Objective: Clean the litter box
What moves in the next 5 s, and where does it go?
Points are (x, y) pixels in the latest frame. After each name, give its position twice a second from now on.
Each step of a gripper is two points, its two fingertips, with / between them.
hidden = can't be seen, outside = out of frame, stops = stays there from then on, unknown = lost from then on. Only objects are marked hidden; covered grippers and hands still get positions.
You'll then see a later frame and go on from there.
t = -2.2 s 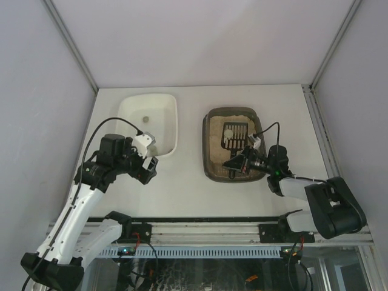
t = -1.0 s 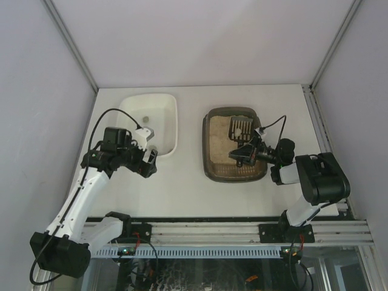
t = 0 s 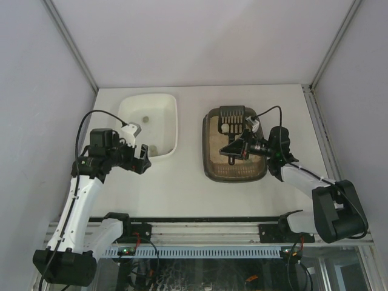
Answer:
black slotted litter scoop: (232, 127) (197, 114) (161, 126) (149, 134) (197, 114) (292, 116) (314, 138) (310, 141) (319, 143) (329, 150) (345, 162)
brown litter box with sand: (234, 145) (234, 145) (234, 145) (234, 145) (234, 145) (234, 145) (234, 145) (234, 145) (231, 150) (221, 161) (224, 171)
grey-green litter clump: (225, 127) (191, 117) hidden hidden (150, 157) (150, 158) hidden hidden hidden hidden hidden
grey-green litter clump: (248, 161) (248, 161) hidden hidden hidden (248, 161) (248, 161) (248, 161) (236, 168) (202, 175) (198, 165)
robot's left gripper: (132, 156)/(150, 163) (113, 150)/(133, 152) (93, 152)/(112, 143) (73, 156)/(93, 143) (107, 131)/(129, 124) (186, 117)/(207, 116) (197, 121)/(215, 121) (207, 123)/(211, 123) (221, 121)/(222, 121) (244, 135)/(244, 136) (258, 165)/(258, 165)
robot's right gripper: (219, 151)/(219, 152) (189, 141)/(190, 142) (164, 151)/(166, 151) (171, 149)/(172, 148) (201, 124)/(203, 124) (264, 144)/(265, 144) (278, 157)/(280, 158) (277, 159)/(279, 160) (283, 159)/(285, 160) (292, 163)/(293, 164) (306, 173)/(307, 175)

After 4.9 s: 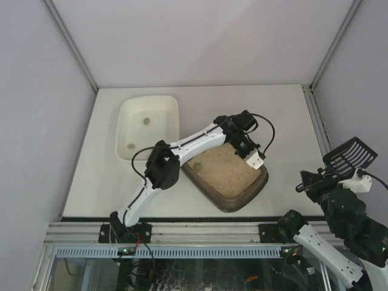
black slotted litter scoop: (344, 161) (352, 171) (353, 173) (353, 174) (347, 167) (327, 149) (248, 118) (231, 148) (225, 158) (221, 156) (216, 157)
grey-green litter clump: (198, 166) (202, 159) (202, 158) (205, 156) stops
robot's left gripper: (257, 161)/(257, 161) (256, 173)/(256, 173) (255, 174)/(255, 174) (259, 172)/(258, 173) (268, 155)/(249, 165) (240, 105)/(229, 127) (175, 94)/(196, 101) (162, 114)/(179, 107) (169, 112)/(184, 102) (172, 112)/(186, 102) (173, 113)/(187, 104)
robot's right gripper: (303, 172)/(305, 173) (310, 178)/(312, 180) (312, 180)/(313, 182) (312, 181)/(314, 183) (308, 177)/(309, 179) (292, 165)/(293, 166) (237, 145)/(239, 146) (226, 177)/(228, 177) (228, 183)/(230, 184) (222, 177)/(224, 177) (217, 179)/(219, 179)

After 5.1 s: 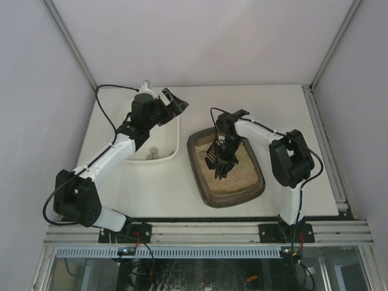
black slotted litter scoop: (214, 158) (209, 158) (213, 158) (219, 159) (226, 161) (232, 158) (233, 157) (232, 158) (227, 147) (199, 129) (160, 137)
grey-green litter clump: (203, 154) (202, 153) (205, 155) (210, 155) (219, 154) (230, 148) (228, 154) (232, 154) (223, 149) (214, 130) hidden
robot's left gripper: (173, 113)/(187, 104) (174, 115)/(187, 106) (173, 115)/(187, 106) (167, 119)/(183, 111) (146, 118)/(165, 117) (145, 127)/(164, 134) (143, 129)/(162, 136) (143, 131)/(162, 138) (140, 132)/(159, 137) (119, 129)/(136, 126) (105, 133)/(123, 128)
robot's right gripper: (217, 178)/(219, 179) (209, 177)/(211, 178) (209, 178)/(210, 179) (214, 182)/(215, 183) (218, 188)/(219, 188) (222, 181)/(222, 182) (225, 181)/(225, 182) (225, 183)/(225, 183) (222, 183)/(222, 183) (181, 135)/(182, 135) (177, 160)/(179, 159)

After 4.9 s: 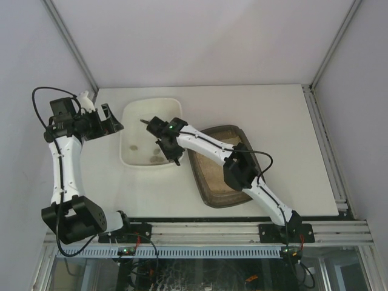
black slotted litter scoop: (159, 138) (163, 130) (152, 121) (163, 129) (220, 144) (226, 159) (226, 160) (222, 156) stops
robot's left gripper: (104, 132)/(122, 127) (104, 134)/(122, 128) (108, 143)/(126, 138) (111, 131)/(130, 129) (189, 106)/(202, 114) (222, 121)/(234, 127) (218, 128)/(230, 133) (219, 129)/(230, 133) (217, 130)/(228, 134) (210, 135)/(223, 138) (210, 135)/(223, 136)
robot's right gripper: (175, 160)/(177, 159) (174, 144)/(176, 143) (170, 136)/(172, 134) (180, 137)/(181, 135) (217, 177)/(219, 178) (222, 180)/(224, 182) (221, 171)/(222, 173) (215, 166)/(216, 168) (218, 162)/(219, 164) (209, 165)/(210, 167) (210, 168)/(211, 169)

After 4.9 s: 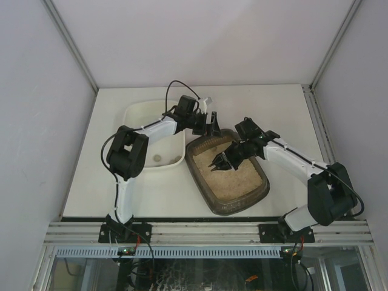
black slotted litter scoop: (222, 158) (221, 159) (220, 158) (218, 157) (217, 156) (216, 155) (216, 155) (219, 157) (222, 161) (227, 164) (232, 165)
grey-green litter clump: (214, 149) (214, 149) (214, 149) (214, 150) (213, 150) (213, 149) (213, 149) (214, 150) (217, 155) (222, 160) (226, 160)
robot's left gripper: (210, 135)/(223, 136) (210, 136)/(222, 136) (208, 138)/(221, 137) (208, 138)/(221, 137) (207, 140)/(219, 139) (207, 140)/(219, 139) (207, 140)/(219, 139) (203, 140)/(215, 138) (203, 140)/(215, 139) (201, 143)/(214, 141) (193, 145)/(206, 147)
robot's right gripper: (210, 168)/(211, 170) (205, 170)/(206, 172) (205, 171)/(206, 173) (204, 168)/(205, 170) (202, 166)/(203, 168) (201, 165)/(202, 166) (201, 166)/(202, 168) (205, 172)/(205, 173) (211, 180)/(211, 181) (215, 186)/(216, 187) (220, 186)/(221, 187)

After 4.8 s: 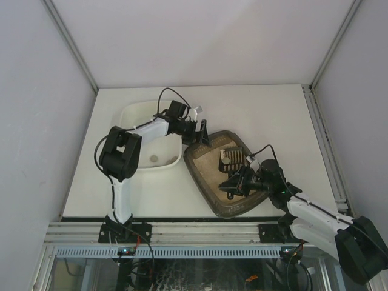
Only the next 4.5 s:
black slotted litter scoop: (231, 165) (233, 165) (234, 167) (234, 175) (233, 175) (233, 174) (232, 169) (225, 162) (220, 136) (184, 122)
grey-green litter clump: (154, 159) (149, 159) (146, 159) (146, 159) (146, 159) (146, 159) (146, 159) hidden (146, 159) (146, 159)
grey-green litter clump: (226, 161) (226, 158) (225, 160) (225, 170) (225, 176) (229, 176) (225, 172) (221, 156) (214, 130) (178, 117)
robot's left gripper: (198, 145)/(211, 145) (181, 136)/(193, 142) (169, 136)/(182, 145) (159, 141)/(173, 152) (151, 140)/(166, 153) (149, 143)/(165, 155) (148, 145)/(164, 155) (148, 147)/(163, 154) (136, 141)/(152, 145) (105, 140)/(124, 133)
robot's right gripper: (219, 187)/(219, 188) (221, 188)/(222, 188) (225, 195)/(226, 195) (227, 203)/(227, 203) (229, 198)/(229, 199) (227, 201)/(227, 202) (226, 194)/(226, 195) (219, 184)/(219, 186) (216, 164)/(216, 165) (174, 148)/(175, 148)

